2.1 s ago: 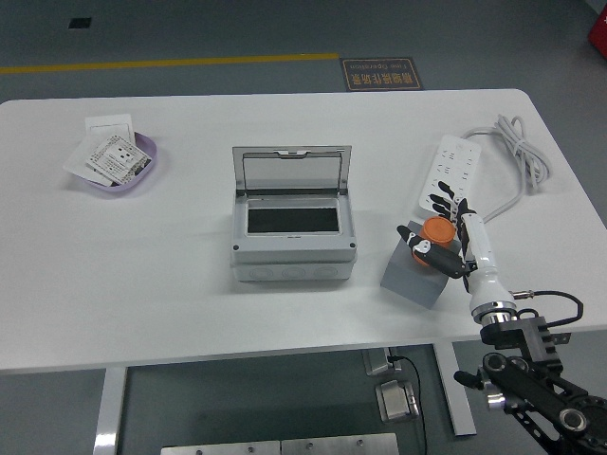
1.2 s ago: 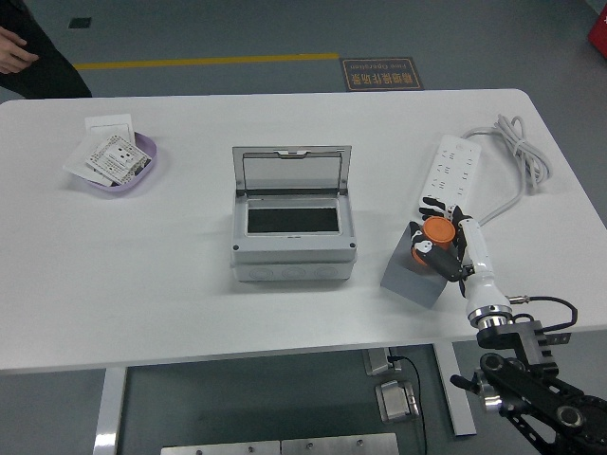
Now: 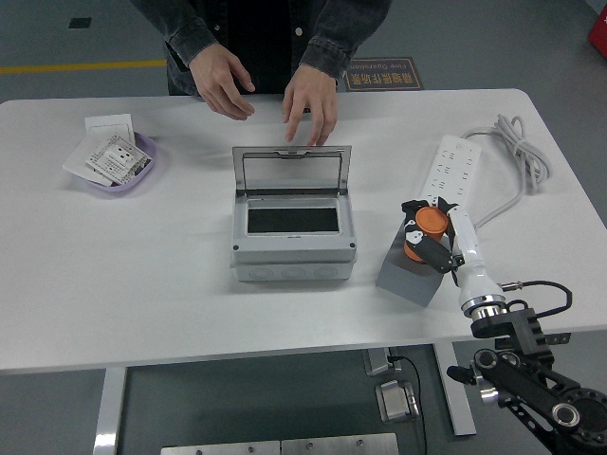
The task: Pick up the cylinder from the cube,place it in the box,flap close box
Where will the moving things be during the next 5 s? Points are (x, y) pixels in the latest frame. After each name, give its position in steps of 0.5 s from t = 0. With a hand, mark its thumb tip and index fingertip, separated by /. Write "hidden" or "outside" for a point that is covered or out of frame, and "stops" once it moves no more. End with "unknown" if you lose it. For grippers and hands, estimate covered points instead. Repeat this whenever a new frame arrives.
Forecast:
orange cylinder: (426, 234) (411, 193) (356, 195) (309, 210) (292, 206) (294, 198) (291, 201) (291, 213) (299, 211) (319, 207) (322, 204)
white and black robot hand: (410, 218)/(403, 205) (388, 183)/(381, 174) (325, 190)/(322, 176) (279, 210)/(275, 194) (261, 213)/(256, 196) (263, 203)/(257, 186) (258, 201)/(253, 183) (248, 205)/(248, 179) (242, 209)/(250, 177) (240, 196)/(251, 169) (240, 194)/(248, 168)
human hand on the left: (253, 90)/(253, 112) (276, 140)/(275, 168) (277, 141)/(276, 167) (278, 140)/(274, 161) stops
human hand on the right: (285, 121)/(288, 141) (294, 145)/(305, 181) (296, 140)/(306, 181) (296, 136)/(305, 176) stops

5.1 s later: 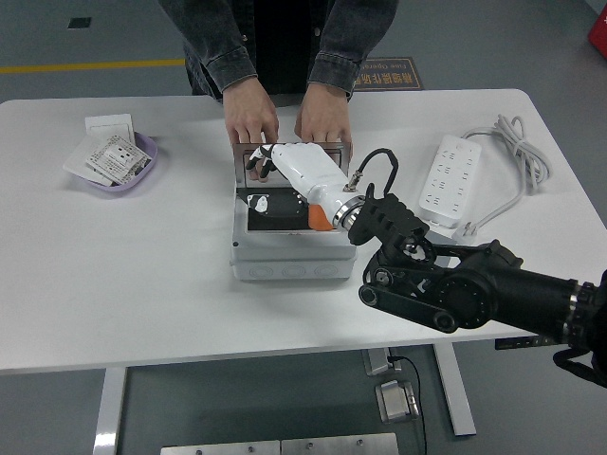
orange cylinder: (322, 204) (323, 205) (276, 221) (282, 219) stops
transparent box lid: (291, 168) (292, 172) (292, 172) (292, 172) (292, 173) (291, 182) (292, 195) (293, 215) stops
white and black robot hand: (240, 194)/(248, 168) (249, 147)/(258, 120) (267, 127)/(281, 104) (270, 143)/(283, 123) (278, 167)/(289, 146) (285, 185)/(293, 163) (297, 199)/(306, 177) (314, 202)/(322, 181) (370, 166)/(383, 148) (500, 134)/(503, 90) (551, 71)/(542, 62)
human hand on the left: (277, 140)/(274, 161) (275, 140)/(271, 162) (275, 140)/(271, 158) (275, 140)/(271, 158) (275, 140)/(271, 158) (275, 138)/(271, 158) (274, 132)/(270, 152) (264, 102)/(261, 121) outside outside outside
human hand on the right: (297, 136)/(306, 174) (303, 141)/(316, 173) (374, 188)/(369, 213) (303, 142)/(315, 173) (300, 141)/(310, 173) (300, 142)/(308, 174) (298, 144)/(309, 179) (295, 142)/(309, 183) (78, 83)/(87, 94) outside outside

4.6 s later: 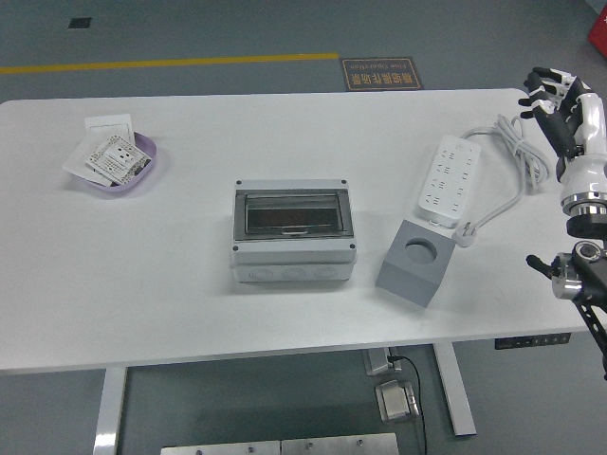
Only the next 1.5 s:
white and black robot hand: (521, 115)/(533, 70) (559, 60)/(544, 60) (555, 45)/(539, 53) (547, 30)/(534, 38)

